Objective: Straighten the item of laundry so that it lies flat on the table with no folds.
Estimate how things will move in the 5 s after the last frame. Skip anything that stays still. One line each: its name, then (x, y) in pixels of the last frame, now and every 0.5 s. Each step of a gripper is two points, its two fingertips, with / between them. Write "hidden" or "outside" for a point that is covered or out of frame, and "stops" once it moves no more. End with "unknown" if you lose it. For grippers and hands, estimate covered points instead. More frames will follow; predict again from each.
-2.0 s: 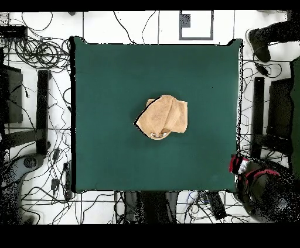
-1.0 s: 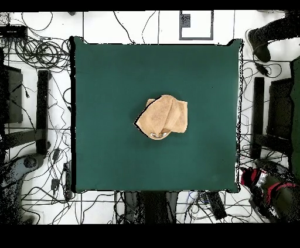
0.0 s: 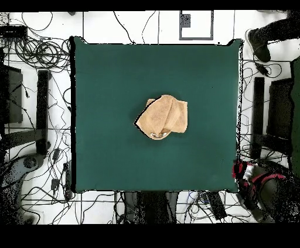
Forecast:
tan towel: (162, 117) (162, 117) (162, 117) (162, 117) (162, 117) (162, 117) (162, 117) (162, 117) (162, 115) (160, 112) (155, 110)
gripper: (238, 160)/(249, 164) (215, 151)/(227, 153) (207, 142)/(219, 144) (193, 139)/(203, 140) (178, 141)/(187, 143) (166, 140)/(175, 143) (169, 134)/(178, 137) (179, 123)/(187, 127) (179, 107)/(187, 111) (168, 97)/(176, 101) (156, 92)/(163, 96)

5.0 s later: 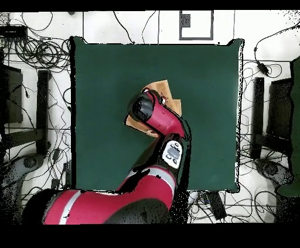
gripper: (156, 92)/(164, 97) (152, 87)/(159, 92) (147, 84)/(154, 90) (158, 81)/(165, 87) (161, 72)/(168, 78) (167, 71)/(174, 78) (173, 74)/(180, 81) (171, 78)/(179, 83) (166, 79)/(175, 83) (163, 77)/(172, 81) (164, 78)/(173, 81)

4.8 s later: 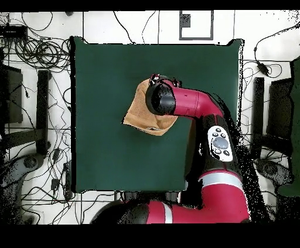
tan towel: (151, 107) (151, 107) (151, 107) (151, 107) (151, 107) (152, 108) (150, 108) (147, 110) stops
gripper: (163, 77)/(172, 80) (162, 79)/(171, 82) (162, 81)/(171, 83) (164, 82)/(173, 84) (173, 92)/(181, 95) (173, 95)/(181, 97) (171, 94)/(180, 97) (162, 93)/(171, 94) (149, 88)/(158, 89) (134, 81)/(143, 83) (125, 79)/(134, 81)

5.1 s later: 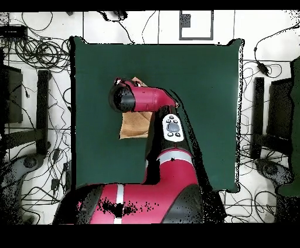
gripper: (127, 80)/(136, 82) (142, 86)/(150, 88) (152, 89)/(160, 92) (156, 90)/(165, 93) (157, 90)/(165, 93) (166, 91)/(175, 94) (169, 94)/(177, 98) (155, 95)/(164, 98) (149, 94)/(158, 97) stops

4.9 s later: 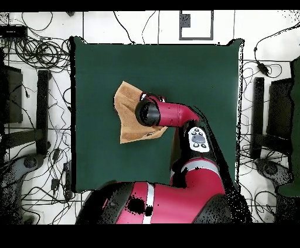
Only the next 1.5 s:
gripper: (151, 95)/(159, 97) (150, 94)/(158, 96) (135, 89)/(143, 93) (111, 88)/(118, 94)

